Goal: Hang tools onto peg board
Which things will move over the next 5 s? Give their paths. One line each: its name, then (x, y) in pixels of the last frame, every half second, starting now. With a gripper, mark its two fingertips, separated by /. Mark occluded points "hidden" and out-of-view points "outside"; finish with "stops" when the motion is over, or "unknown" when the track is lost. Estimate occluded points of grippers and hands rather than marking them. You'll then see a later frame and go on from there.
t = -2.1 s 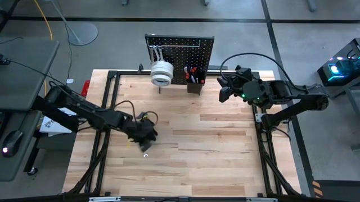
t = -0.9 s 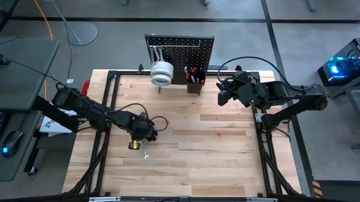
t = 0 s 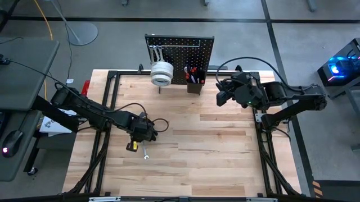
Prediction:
silver wrench: (144, 149) (143, 149) (144, 149) (144, 149) (144, 148) (147, 148) (159, 149) (175, 147) (185, 146) (185, 146) (184, 141)
black work glove: (146, 127) (146, 127) (146, 127) (146, 127) (146, 127) (147, 127) (151, 127) (157, 126) (161, 126) stops
robot's left gripper: (143, 140)/(143, 140) (141, 138)/(141, 138) (141, 141)/(141, 141) (143, 140)/(143, 140) (142, 139)/(142, 139) (143, 137)/(143, 137) (152, 150)/(152, 150) (172, 151)/(172, 151) (176, 148)/(176, 148) stops
robot's right gripper: (216, 84)/(220, 82) (216, 84)/(220, 82) (216, 84)/(220, 82) (216, 84)/(220, 82) (216, 84)/(220, 83) (217, 85)/(220, 83) (216, 92)/(219, 90) (202, 133)/(203, 130) (192, 145)/(193, 141) (193, 146)/(191, 138) (195, 148)/(194, 143)

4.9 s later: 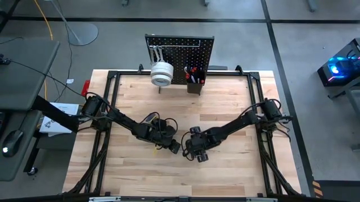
silver wrench: (185, 146) (178, 121) (171, 96) (165, 73) (161, 59) (163, 57) stops
robot's left gripper: (177, 147)/(177, 147) (177, 152)/(177, 152) (155, 121)/(155, 121) (146, 106)/(146, 106) (149, 109)/(149, 109) (149, 109)/(149, 109) (149, 109)/(149, 109) (149, 109)/(149, 109) (149, 119)/(149, 120) (156, 119)/(155, 128) (160, 119)/(155, 127)
robot's right gripper: (194, 148)/(192, 142) (198, 146)/(198, 146) (193, 134)/(193, 134) (164, 81)/(164, 81) (159, 68)/(159, 68) (161, 67)/(161, 67) (163, 65)/(163, 65) (163, 66)/(169, 63) (171, 75)/(177, 70) (188, 89)/(192, 82) (193, 99)/(197, 92)

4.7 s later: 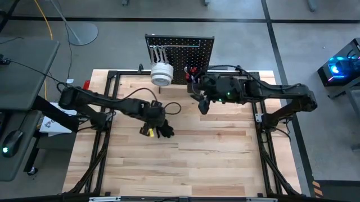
black work glove: (161, 126) (165, 125) (176, 123) (189, 99) (191, 66) (192, 62) (194, 66) (199, 71) (205, 78) (212, 85) (218, 92)
robot's left gripper: (159, 116)/(155, 125) (160, 122)/(156, 129) (163, 131)/(163, 132) (192, 101)/(192, 101) (197, 67)/(198, 68) (195, 63)/(196, 64) (197, 65)/(200, 69) (196, 66)/(202, 72) (195, 68)/(202, 74) (195, 68)/(201, 74) (189, 72)/(194, 79)
robot's right gripper: (191, 95)/(195, 88) (194, 101)/(198, 94) (204, 112)/(209, 105) (216, 107)/(222, 100) (217, 100)/(224, 95) (216, 100)/(223, 95) (215, 99)/(222, 94) (215, 100)/(222, 95) (215, 91)/(222, 87) (223, 80)/(223, 80) (232, 87)/(234, 85)

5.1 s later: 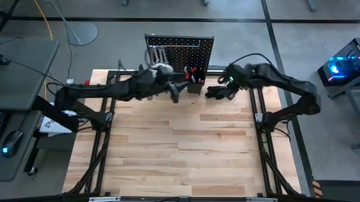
black work glove: (218, 92) (218, 92) (218, 92) (218, 92) (218, 92) (219, 95) (221, 102) (224, 109) (216, 83) (201, 61) (197, 63)
robot's left gripper: (185, 74)/(190, 81) (154, 76)/(156, 82) (124, 62)/(125, 68) (115, 55)/(118, 60) (116, 54)/(119, 58) (117, 54)/(121, 58) (118, 54)/(121, 57) (117, 54)/(122, 58) (113, 52)/(117, 56) stops
robot's right gripper: (230, 85)/(234, 81) (218, 89)/(221, 81) (219, 92)/(220, 84) (219, 88)/(221, 80) (229, 97)/(232, 89) (221, 95)/(221, 86) (220, 101)/(220, 95) (223, 111)/(224, 111) (213, 100)/(213, 99) (196, 59)/(196, 59) (194, 65)/(196, 64)

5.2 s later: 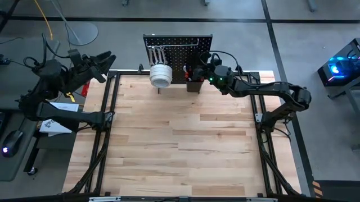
robot's left gripper: (112, 52)/(116, 55) (112, 51)/(116, 55) (110, 50)/(116, 54) (109, 49)/(114, 53) (127, 76)/(131, 81) (149, 94)/(149, 94) (142, 97)/(142, 97) (141, 97)/(141, 97) (141, 97)/(141, 97) (139, 98)/(139, 98) (141, 104)/(141, 104)
robot's right gripper: (194, 63)/(199, 63) (192, 60)/(198, 60) (193, 67)/(199, 68) (194, 65)/(200, 64) (204, 68)/(210, 65) (218, 77)/(218, 77) (221, 87)/(221, 87) (207, 109)/(207, 109) (214, 114)/(214, 114) (222, 130)/(222, 130) (223, 119)/(223, 119)

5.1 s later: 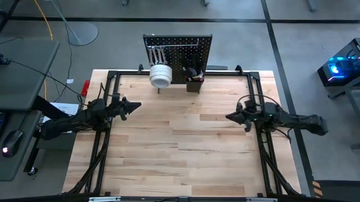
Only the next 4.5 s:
robot's left gripper: (141, 104)/(141, 104) (142, 105)/(142, 105) (142, 105)/(142, 105) (142, 105)/(142, 105) (142, 105)/(142, 105) (142, 114)/(142, 114) (142, 119)/(142, 119) stops

